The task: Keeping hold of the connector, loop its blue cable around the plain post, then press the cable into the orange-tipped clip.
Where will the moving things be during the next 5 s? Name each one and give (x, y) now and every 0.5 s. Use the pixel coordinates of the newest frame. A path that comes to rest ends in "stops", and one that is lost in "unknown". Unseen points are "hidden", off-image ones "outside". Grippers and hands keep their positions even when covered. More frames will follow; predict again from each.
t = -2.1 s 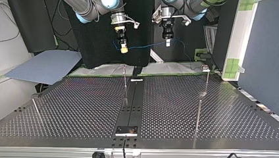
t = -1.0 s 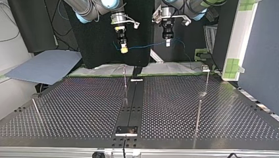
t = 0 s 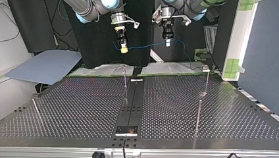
blue cable with connector: (160, 43) (160, 43) (160, 43) (161, 43) (161, 43) (161, 42) (161, 42) (162, 41) (163, 43) (164, 53) (165, 65)
robot's left gripper: (168, 46) (168, 46) (168, 46) (168, 46) (168, 46) (168, 46) (169, 46) (169, 45) (167, 48) (171, 57) (182, 68)
robot's right gripper: (125, 50) (125, 50) (125, 50) (125, 50) (125, 50) (126, 45) (127, 44) (127, 44) (131, 47) (133, 58) (126, 72)

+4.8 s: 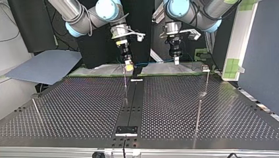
blue cable with connector: (164, 62) (166, 71) (171, 80) (182, 87) (187, 96) (193, 104) (196, 109) (195, 111) (192, 112) (190, 113) (190, 113)
robot's left gripper: (177, 64) (191, 73) (207, 85) (211, 97) (221, 105) (228, 118) (231, 120) (226, 124) (222, 123) (215, 117) (213, 115)
robot's right gripper: (130, 68) (119, 79) (125, 82) (131, 90) (130, 98) (135, 99) (136, 103) (137, 104) (136, 107) (138, 100) (143, 90)

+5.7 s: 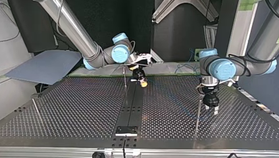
blue cable with connector: (189, 113) (187, 110) (184, 106) (180, 102) (175, 96) (173, 94) (171, 94) (170, 93) stops
robot's right gripper: (144, 82) (144, 75) (140, 68) (133, 56) (124, 54) (118, 55) (116, 54) (112, 56) (110, 51) (105, 57) (104, 57)

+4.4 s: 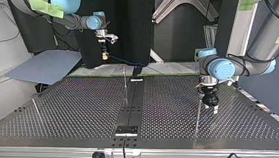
robot's left gripper: (212, 111) (213, 109) (212, 109) (208, 110) (205, 108) (204, 106) (210, 100) (223, 95) (236, 99) (211, 91) (210, 93)

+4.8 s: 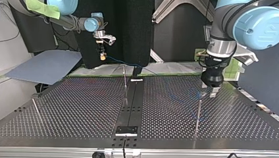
robot's left gripper: (210, 91) (209, 94) (209, 92) (212, 90) (210, 89) (209, 88) (206, 89) (196, 96) (187, 98) (180, 101) (182, 99)

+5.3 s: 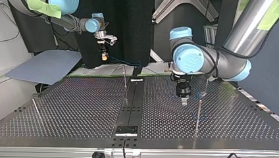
robot's left gripper: (185, 101) (177, 106) (170, 113) (168, 111) (171, 103) (168, 94) (166, 90) (161, 83) (155, 81) (147, 73) (143, 65)

